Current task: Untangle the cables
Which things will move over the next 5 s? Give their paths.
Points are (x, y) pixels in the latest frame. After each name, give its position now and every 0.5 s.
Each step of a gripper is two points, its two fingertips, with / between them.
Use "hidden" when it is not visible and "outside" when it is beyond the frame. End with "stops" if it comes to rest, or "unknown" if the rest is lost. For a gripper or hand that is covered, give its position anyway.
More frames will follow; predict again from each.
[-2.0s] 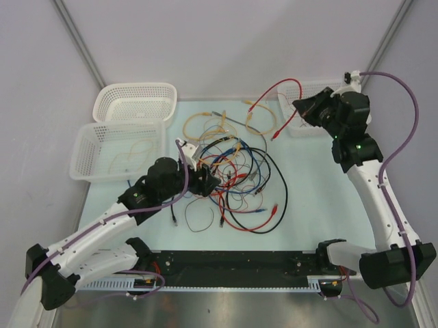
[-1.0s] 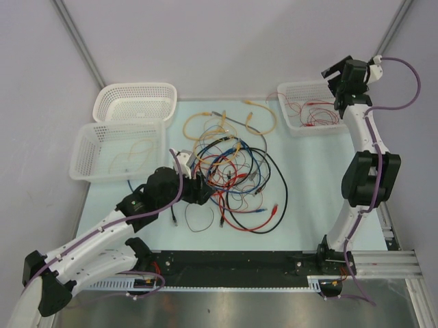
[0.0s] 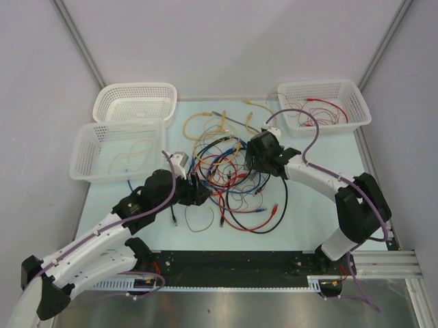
thin red wire: (236, 191) (236, 191) (236, 191) (232, 187) (227, 183) (223, 180) (218, 180) (221, 172) (237, 147) (279, 107) (315, 68)
robot's left gripper: (198, 189)/(211, 191) (197, 193)/(210, 194) (197, 194)/(211, 195) (197, 195)/(210, 196) (196, 181)/(209, 184) (204, 164)/(214, 175) (214, 168)/(226, 176) (220, 167)/(225, 169) (213, 130)/(229, 140) (184, 160)/(204, 162) (175, 164)/(197, 165)
robot's right gripper: (248, 166)/(268, 168) (232, 195)/(252, 191) (229, 209)/(246, 204) (233, 205)/(233, 205) (225, 162)/(225, 162) (224, 158)/(224, 158) (221, 148)/(221, 148) (228, 129)/(228, 129) (246, 106)/(246, 106) (290, 68)/(290, 68) (347, 8)/(347, 8)

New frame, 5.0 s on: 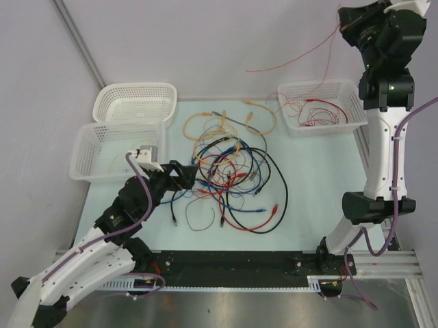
thin red wire: (313, 67) (336, 78) (337, 68) (337, 63) (337, 59) (343, 47) (347, 50) (332, 70) (321, 98) (320, 102) (320, 102)
robot's left gripper: (175, 164)/(197, 165) (179, 168)/(201, 168) (182, 168)/(204, 169) (185, 168)/(206, 169) (187, 169)/(209, 170) (189, 169)/(209, 169) (187, 168)/(208, 168) (191, 170)/(211, 171) (192, 170)/(213, 171) (186, 165)/(207, 166) (187, 174)/(207, 171)
robot's right gripper: (343, 10)/(343, 10) (350, 27)/(350, 27) (350, 25)/(350, 25) outside (363, 5)/(363, 5) outside outside (360, 11)/(360, 11) (336, 53)/(339, 59) (299, 78)/(312, 87) (243, 142)/(257, 143)

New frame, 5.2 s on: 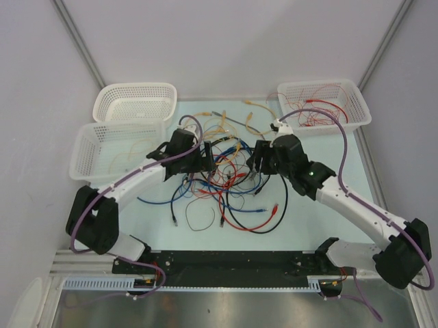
red network cable: (242, 210) (242, 210) (242, 210) (244, 201) (245, 193) (246, 200) (248, 201) (249, 203) (251, 204) (262, 202) (264, 206)
looped red network cable: (218, 174) (218, 174) (220, 176) (222, 175) (224, 171) (230, 181) (230, 182) (230, 182) (231, 182) (238, 176) (233, 173)
thin dark wire: (204, 210) (204, 210) (204, 210) (222, 223) (234, 221) stops
blue network cable: (227, 183) (227, 183) (227, 183) (228, 182) (229, 180) (229, 180) (229, 181) (229, 181) (230, 182) (239, 185) (231, 171)
robot's left gripper: (196, 169)/(216, 167) (214, 182)/(232, 186) (211, 193)/(228, 199) (226, 190)/(226, 190) (231, 166)/(232, 166) (225, 167)/(232, 166) (206, 161)/(218, 159) (212, 146)/(228, 148) (216, 160)/(235, 166) (223, 167)/(223, 167) (227, 144)/(227, 144)
robot's right gripper: (248, 162)/(262, 162) (254, 176)/(268, 176) (256, 178)/(269, 178) (264, 171)/(277, 172) (266, 168)/(279, 169) (267, 165)/(279, 167) (263, 166)/(275, 168) (263, 166)/(275, 168) (264, 166)/(276, 168) (268, 164)/(280, 166) (268, 162)/(279, 164)

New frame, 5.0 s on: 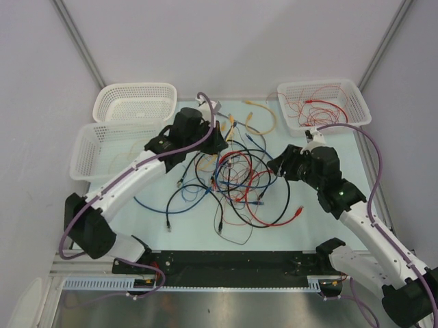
yellow network cable: (215, 146) (225, 147) (228, 147) (227, 149) (229, 150) (235, 152) (239, 157) (237, 161) (237, 160) (247, 147) (250, 141)
looped red network cable: (233, 172) (228, 191) (222, 193) stops
blue network cable: (231, 171) (228, 172) (228, 171) (227, 172) (221, 181) (209, 198) (208, 194) stops
robot's left gripper: (226, 145)/(226, 145) (233, 147)/(233, 147) (233, 151)/(233, 151) (231, 152)/(231, 152) (230, 156)/(230, 156) (221, 151)/(232, 159) (222, 149)/(233, 156) (233, 152)/(238, 157) (233, 149)/(239, 155) (227, 160)/(238, 163) (222, 159)/(235, 161)
robot's right gripper: (268, 163)/(280, 164) (258, 145)/(267, 145) (238, 137)/(243, 137) (237, 138)/(243, 138) (234, 136)/(234, 136) (242, 141)/(242, 141) (246, 147)/(246, 147) (242, 153)/(242, 153) (240, 153)/(240, 153) (256, 133)/(256, 133) (255, 128)/(255, 128)

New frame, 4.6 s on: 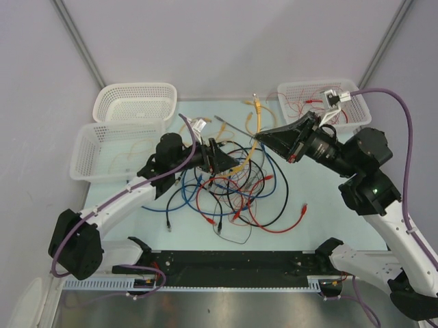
yellow network cable: (249, 145) (250, 140) (244, 141) (237, 143) (212, 138) (162, 126) (170, 129) (176, 127) (173, 127) (160, 132) (142, 139)
robot's left gripper: (227, 159)/(238, 162) (214, 156)/(228, 159) (194, 144)/(210, 159) (220, 157)/(231, 175) (218, 156)/(218, 156) (162, 124)/(162, 124) (166, 122)/(166, 122) (179, 120)/(179, 120) (183, 122)/(183, 122) (153, 123)/(153, 123) (137, 120)/(137, 120)
robot's right gripper: (256, 133)/(256, 133) (256, 128)/(256, 128) (247, 129)/(247, 129) (239, 130)/(239, 130) (235, 132)/(245, 133) (241, 139)/(258, 139) (235, 153)/(251, 153) (218, 162)/(235, 159) (227, 161)/(230, 161) (249, 151)/(249, 151) (252, 160)/(263, 160)

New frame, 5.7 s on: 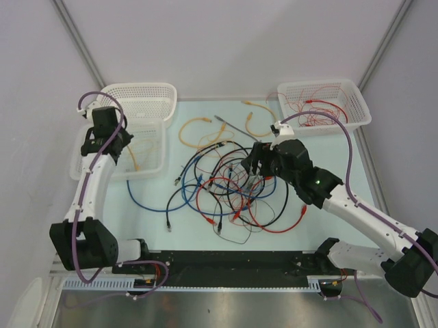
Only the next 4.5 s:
yellow network cable: (119, 149) (114, 155) (113, 162) (113, 162) (113, 160) (114, 161) (115, 164) (116, 164) (114, 161) (113, 159)
robot's left gripper: (123, 138)/(123, 138) (113, 147)/(122, 138) (101, 138)/(118, 119) (106, 141)/(122, 123) (120, 159)/(120, 159) (130, 181)/(130, 181) (115, 178)/(115, 178) (114, 163)/(114, 163) (155, 138)/(170, 125) (204, 169)/(225, 168)
robot's right gripper: (242, 162)/(260, 160) (243, 162)/(260, 160) (242, 162)/(259, 160) (242, 162)/(258, 160) (241, 163)/(258, 161) (238, 164)/(254, 161) (239, 163)/(255, 160) (239, 163)/(254, 161) (235, 165)/(252, 163) (232, 175)/(249, 173)

